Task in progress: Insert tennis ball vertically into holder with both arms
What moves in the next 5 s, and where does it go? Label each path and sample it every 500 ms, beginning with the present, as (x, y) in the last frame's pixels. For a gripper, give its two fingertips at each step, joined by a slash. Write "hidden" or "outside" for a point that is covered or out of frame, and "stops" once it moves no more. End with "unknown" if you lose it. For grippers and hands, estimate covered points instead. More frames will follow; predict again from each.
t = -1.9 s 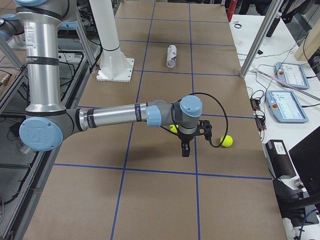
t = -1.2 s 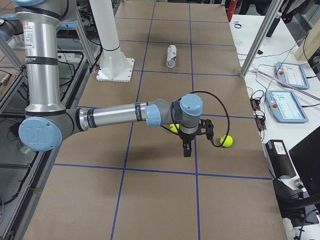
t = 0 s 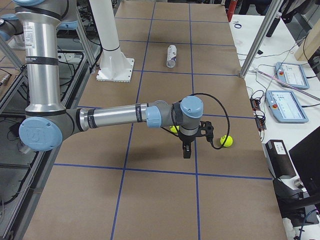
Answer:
robot's left gripper: outside (194, 0)/(189, 5) (192, 17)/(185, 20) (187, 35)/(178, 37) (180, 48)/(169, 50) (176, 55)/(165, 56) (175, 60)/(164, 61) (175, 61)/(164, 63) (175, 62)/(165, 63) (176, 63)/(166, 64) (177, 64)/(166, 66)

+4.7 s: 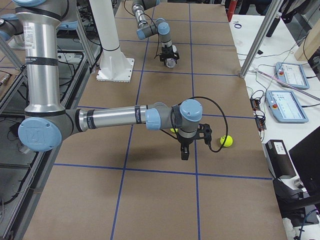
clear tennis ball can: (171, 56) (171, 56) (172, 56) (175, 55) (178, 54) (180, 54) (181, 56) (182, 58) (182, 61) stops
robot's left gripper: (176, 64)/(166, 65) (177, 64)/(166, 66) (176, 65)/(167, 66) (178, 65)/(169, 66) (183, 60)/(174, 63) (190, 52)/(181, 57) (190, 46)/(182, 52) (189, 46)/(183, 51) (189, 50)/(182, 55) (188, 51)/(181, 56) (187, 50)/(180, 54)
robot's right gripper: (182, 141)/(183, 158) (183, 141)/(184, 157) (183, 141)/(184, 157) (182, 140)/(183, 156) (182, 139)/(183, 156) (183, 136)/(185, 152) (183, 131)/(187, 146) (183, 128)/(188, 143) (182, 120)/(186, 134) (180, 119)/(184, 132) (179, 119)/(183, 132)

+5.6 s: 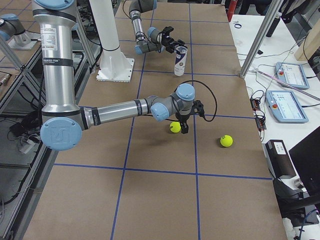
yellow tennis ball: (175, 127) (175, 127) (175, 127) (175, 127) (175, 127) (175, 127) (178, 119) (183, 99) (187, 76) (186, 57) (184, 46)
robot's right gripper: (179, 119)/(184, 132) (179, 119)/(183, 132) (176, 120)/(180, 132) (173, 120)/(177, 132) (174, 122)/(177, 133) (175, 123)/(178, 132) (178, 115)/(180, 123) (186, 90)/(188, 98) (189, 68)/(189, 76) (187, 51)/(185, 58) (186, 42)/(184, 49)

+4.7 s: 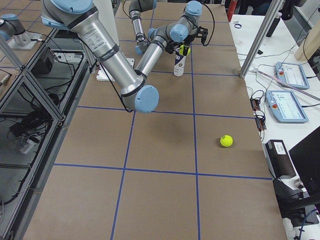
yellow tennis ball: (185, 50) (184, 44) (181, 45) (180, 46) (179, 50) (178, 70) stops
robot's right gripper: (186, 46)/(184, 54) (185, 41)/(183, 49) (183, 43)/(181, 50) (181, 44)/(179, 51) (181, 44)/(179, 51) (182, 42)/(180, 52) (185, 47)/(183, 57) (196, 66)/(195, 76) (212, 94)/(213, 105) (224, 122)/(225, 133) (226, 129)/(226, 140)

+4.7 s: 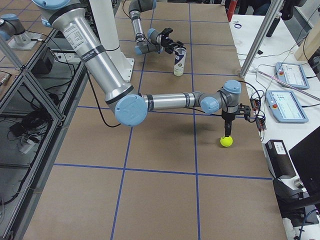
yellow tennis ball: (226, 141) (226, 141) (226, 140) (226, 132) (225, 123) (224, 113) (200, 73) (189, 59) (178, 45) (179, 45) (179, 53)
robot's right gripper: (226, 125)/(227, 136) (224, 132)/(225, 142) (223, 135)/(225, 146) (226, 136)/(227, 146) (227, 137)/(229, 144) (224, 111)/(225, 118) (202, 71)/(199, 78) (186, 51)/(182, 58) (180, 43)/(176, 50) (181, 43)/(177, 50) (183, 43)/(179, 50)

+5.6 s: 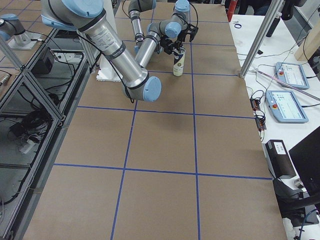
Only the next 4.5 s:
robot's left gripper: (185, 51)/(178, 55) (185, 51)/(178, 55) (185, 49)/(177, 54) (184, 34)/(176, 39) (187, 23)/(181, 29) (196, 18)/(193, 25) (205, 16)/(204, 21) (198, 11)/(197, 16) (189, 8)/(188, 12) (184, 4)/(185, 7)
robot's right gripper: (183, 43)/(178, 51) (183, 42)/(178, 51) (186, 47)/(180, 57) (190, 59)/(186, 69) (196, 77)/(193, 88) (200, 93)/(200, 104) (208, 107)/(208, 119) (206, 120)/(208, 133) (204, 130)/(206, 145) (201, 138)/(204, 153)

